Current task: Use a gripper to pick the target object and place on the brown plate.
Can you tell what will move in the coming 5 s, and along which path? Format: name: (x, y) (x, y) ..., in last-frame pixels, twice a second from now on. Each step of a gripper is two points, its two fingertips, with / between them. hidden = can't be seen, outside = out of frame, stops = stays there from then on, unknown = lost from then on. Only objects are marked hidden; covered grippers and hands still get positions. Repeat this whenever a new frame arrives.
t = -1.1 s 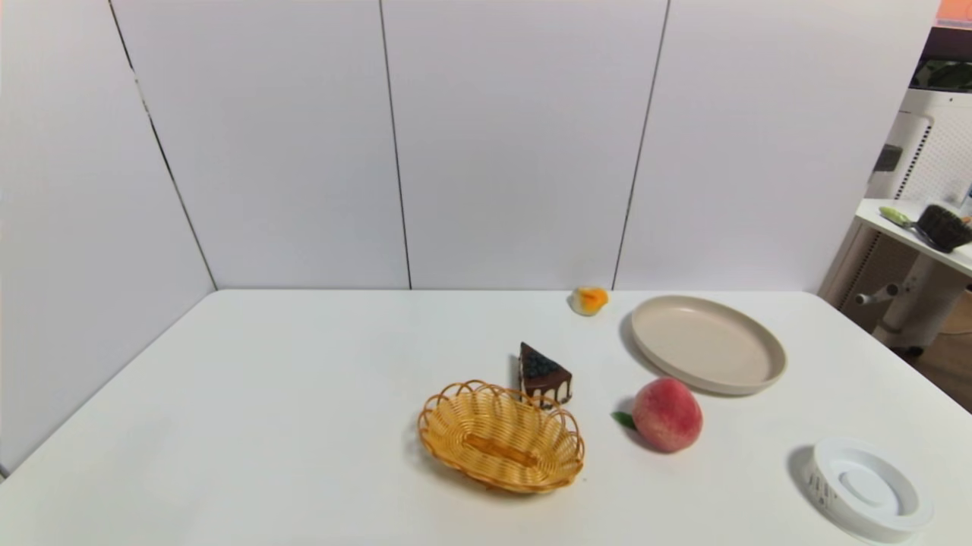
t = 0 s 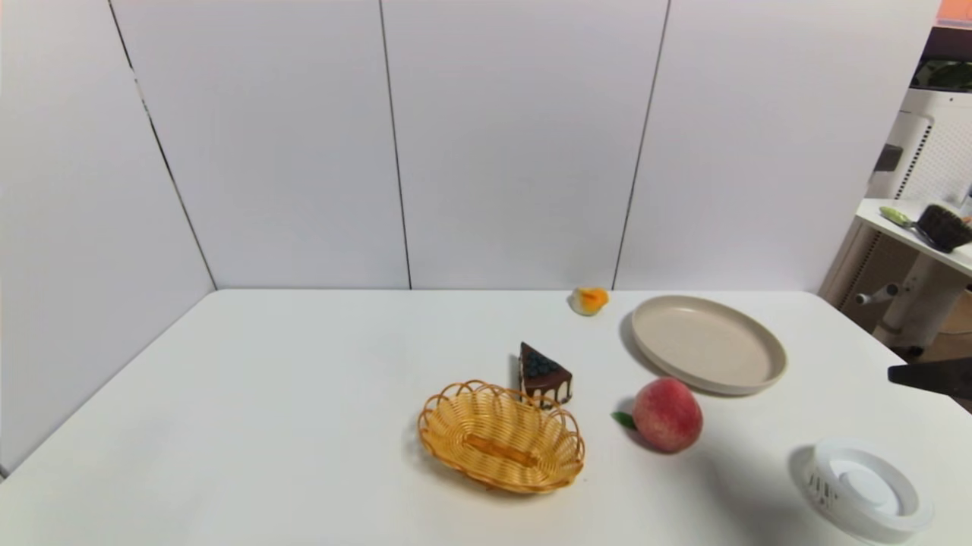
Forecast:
white round soap dish: (869, 490) (869, 490) (869, 490) (869, 490) (868, 490) (867, 490) (866, 490) (844, 454) (820, 397) (796, 340) (759, 335)
robot's right gripper: (898, 367)/outside (812, 405)/(902, 417) (781, 427)/(867, 438) (769, 435)/(852, 445) (765, 448)/(849, 458) (762, 456)/(844, 464) (763, 459)/(831, 464) (798, 469)/(802, 470) (801, 437)/(806, 438) (773, 334)/(777, 334) (707, 296)/(710, 295)

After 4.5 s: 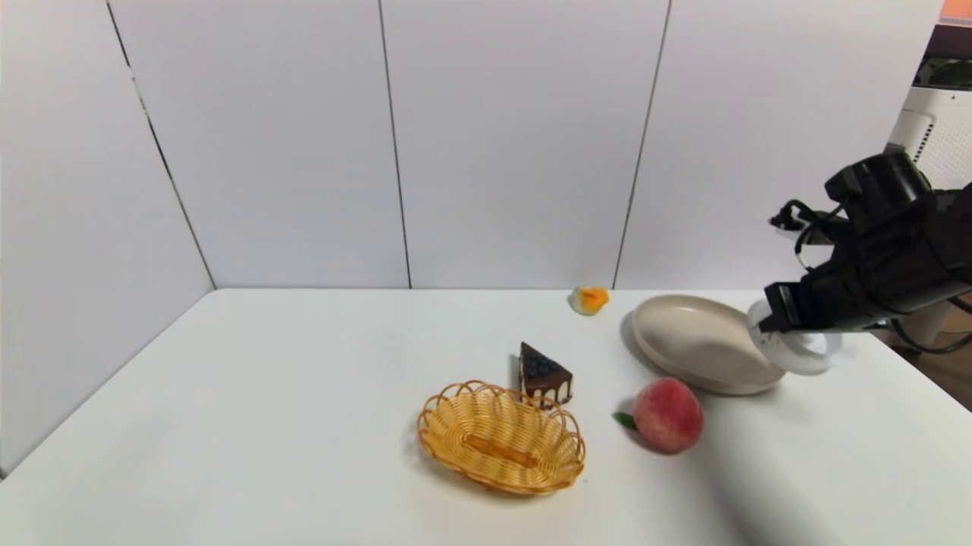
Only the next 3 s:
white round soap dish: (794, 337) (756, 334) (718, 332) (691, 330) stops
robot's right gripper: (769, 327)/(773, 326) (704, 297)/(708, 297) (681, 317)/(702, 315) (696, 302)/(743, 299) (854, 359)/(939, 351) (949, 537)/outside outside

